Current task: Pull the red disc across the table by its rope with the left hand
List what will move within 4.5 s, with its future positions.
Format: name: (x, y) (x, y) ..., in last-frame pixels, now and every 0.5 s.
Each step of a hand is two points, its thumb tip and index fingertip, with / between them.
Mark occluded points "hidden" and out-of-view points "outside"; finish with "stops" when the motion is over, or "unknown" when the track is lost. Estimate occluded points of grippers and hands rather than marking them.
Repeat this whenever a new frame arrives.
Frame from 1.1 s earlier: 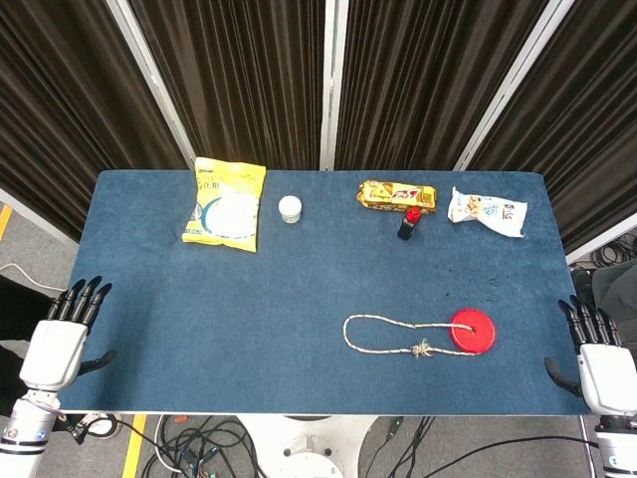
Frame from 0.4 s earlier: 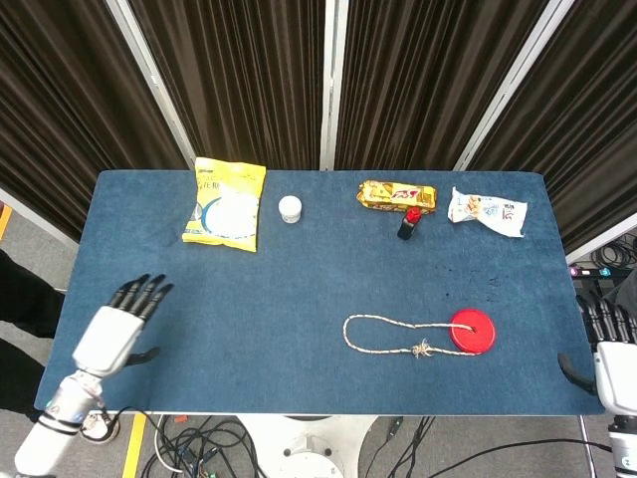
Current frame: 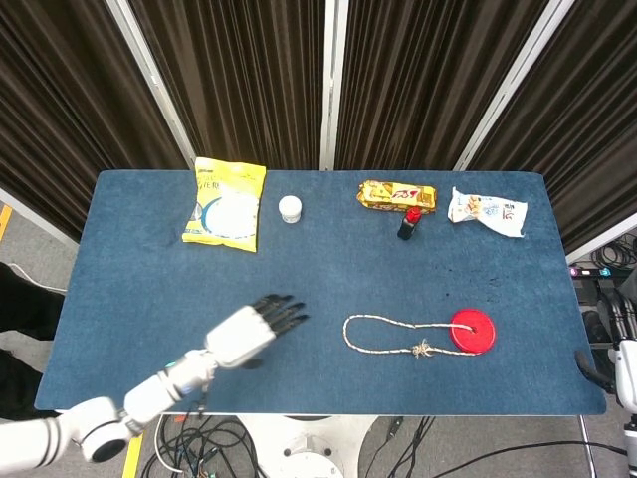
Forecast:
red disc: (473, 331) (473, 331) (473, 331) (473, 331) (468, 331) (442, 333) (434, 333) (374, 326) (193, 279) (179, 277)
knotted white rope loop: (408, 336) (408, 336) (408, 336) (408, 336) (401, 337) (377, 341) (373, 338) (317, 318) (131, 281) (140, 285)
left robot hand: (263, 362)/(308, 317) (310, 367)/(362, 335) (323, 362)/(371, 339) (321, 361)/(366, 339) (314, 359)/(359, 335) (309, 356)/(354, 332) (312, 340)/(325, 330) (255, 305)/(265, 294) (68, 285)/(70, 272) (112, 286)/(114, 272)
right robot hand: (577, 352)/(601, 294) (594, 356)/(622, 297) (601, 356)/(631, 298) (599, 356)/(628, 298) (587, 356)/(617, 299) (584, 355)/(614, 299) (583, 354)/(611, 299) (583, 354)/(611, 299) (580, 352)/(606, 296) (573, 352)/(598, 295)

